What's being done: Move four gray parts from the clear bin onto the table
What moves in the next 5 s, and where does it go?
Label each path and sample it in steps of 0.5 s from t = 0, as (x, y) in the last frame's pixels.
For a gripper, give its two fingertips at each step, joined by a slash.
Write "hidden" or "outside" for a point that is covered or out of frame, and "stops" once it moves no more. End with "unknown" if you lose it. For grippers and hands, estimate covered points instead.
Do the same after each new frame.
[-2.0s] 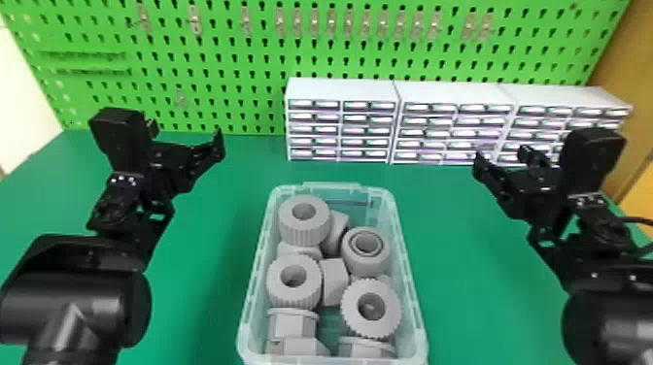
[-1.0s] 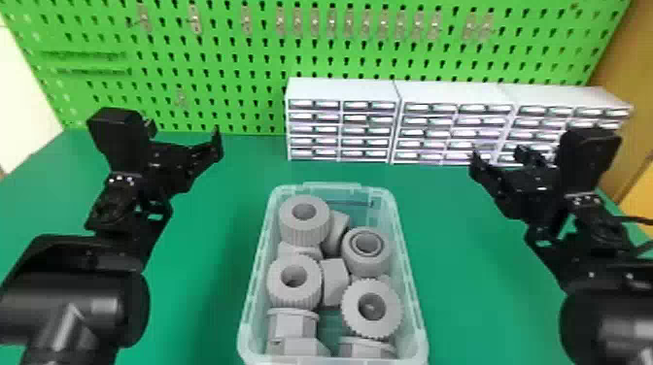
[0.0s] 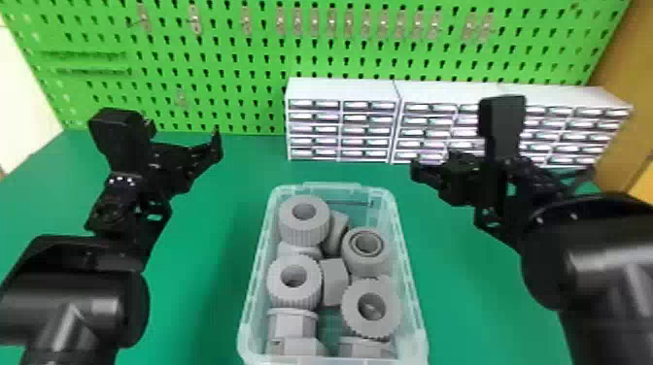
robot's right gripper: (412, 159)/(445, 153) (370, 174)/(402, 164) (354, 198)/(383, 187) (350, 204)/(379, 192) (350, 205)/(380, 193) (351, 206)/(381, 194) (350, 206)/(379, 194) (341, 202)/(367, 189) (321, 201)/(345, 186) (311, 199)/(333, 183) (308, 207)/(329, 191)

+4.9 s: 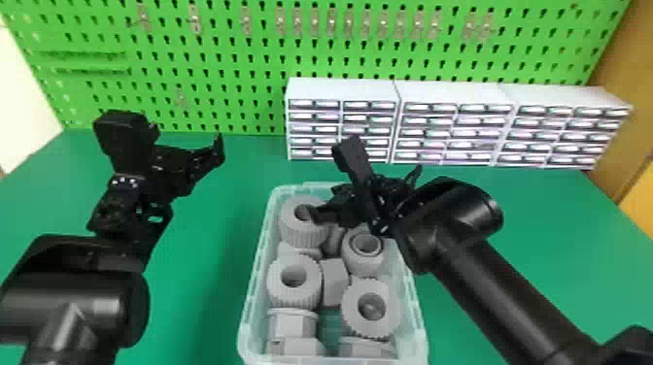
gray ridged gear: (304, 221) (308, 226) (307, 223) (314, 206) (327, 180) (363, 189) (415, 222) (467, 255) (465, 284) (466, 294) (466, 298)
robot's right gripper: (308, 205)/(330, 190) (310, 209)/(331, 193) (312, 204)/(321, 197) (309, 201)/(318, 194) (315, 168)/(325, 161) (393, 139)/(406, 133) (471, 186)/(484, 184) (480, 241)/(493, 239) (476, 276)/(488, 275) (472, 280)/(488, 278) (468, 281)/(496, 277)

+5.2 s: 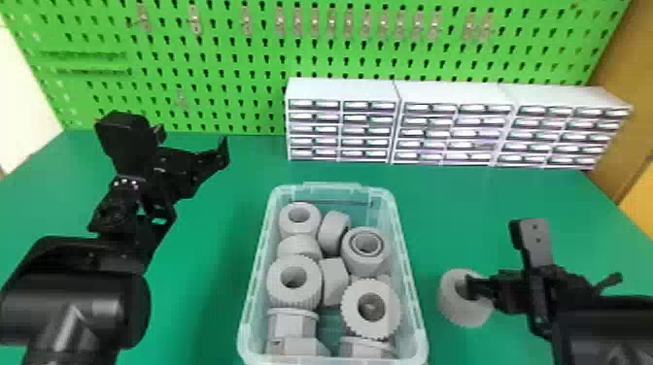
robot's right gripper: (468, 277)/(498, 273) (469, 247)/(501, 243) (446, 208)/(478, 201) (397, 190)/(426, 180) (372, 217)/(401, 206) (400, 241)/(431, 232) (402, 248)/(434, 240) (397, 247)/(429, 238) (395, 246)/(426, 237) (389, 245)/(420, 235) (364, 240)/(393, 228)

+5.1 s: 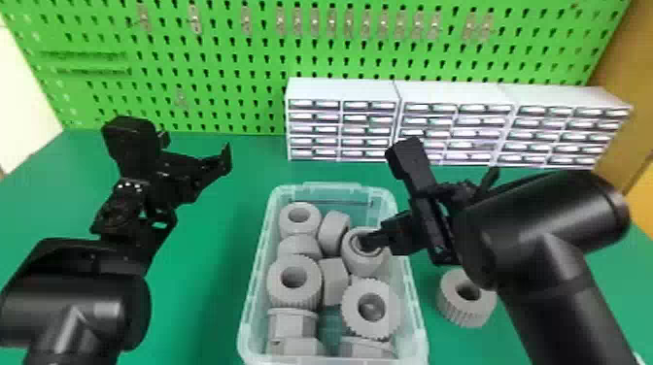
gray round bearing: (365, 251) (365, 251) (365, 251) (365, 251) (365, 251) (365, 251) (366, 250) (366, 247) (363, 237) (359, 202) (395, 160)
robot's right gripper: (359, 237)/(387, 225) (349, 235)/(375, 223) (342, 244)/(367, 231) (340, 251)/(364, 238) (341, 254)/(365, 241) (343, 253)/(366, 240) (344, 255)/(364, 244) (348, 250)/(357, 245) (345, 240)/(353, 235) (331, 202)/(340, 197) (374, 164)/(384, 158)

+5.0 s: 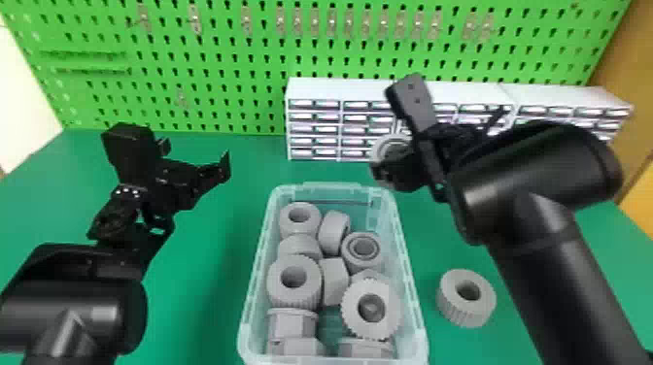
gray round bearing: (395, 160) (465, 191) (515, 243) (530, 273) (529, 283) (522, 286) stops
robot's right gripper: (374, 164)/(384, 158) (449, 188)/(460, 185) (492, 241)/(504, 239) (511, 271)/(523, 270) (505, 276)/(516, 275) (499, 277)/(519, 275) (497, 278)/(520, 275) (491, 247)/(519, 242) (469, 209)/(497, 202) (433, 201)/(461, 193) (388, 219)/(413, 208)

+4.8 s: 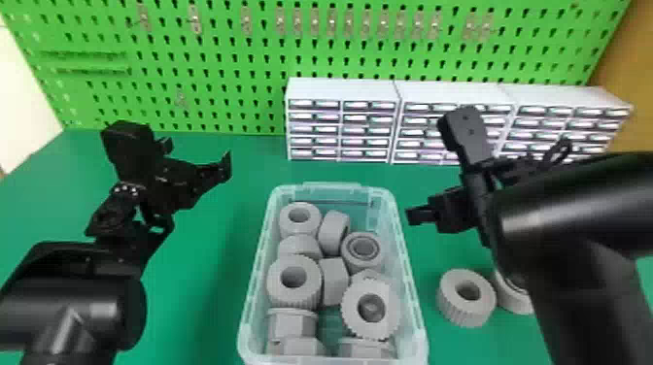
robot's right gripper: (408, 211)/(434, 202) (366, 228)/(390, 215) (361, 249)/(381, 234) (351, 257)/(370, 241) (350, 258)/(370, 242) (350, 257)/(374, 238) (346, 263)/(370, 245) (333, 256)/(353, 234) (322, 256)/(340, 232) (300, 258)/(317, 235) (294, 269)/(309, 245)

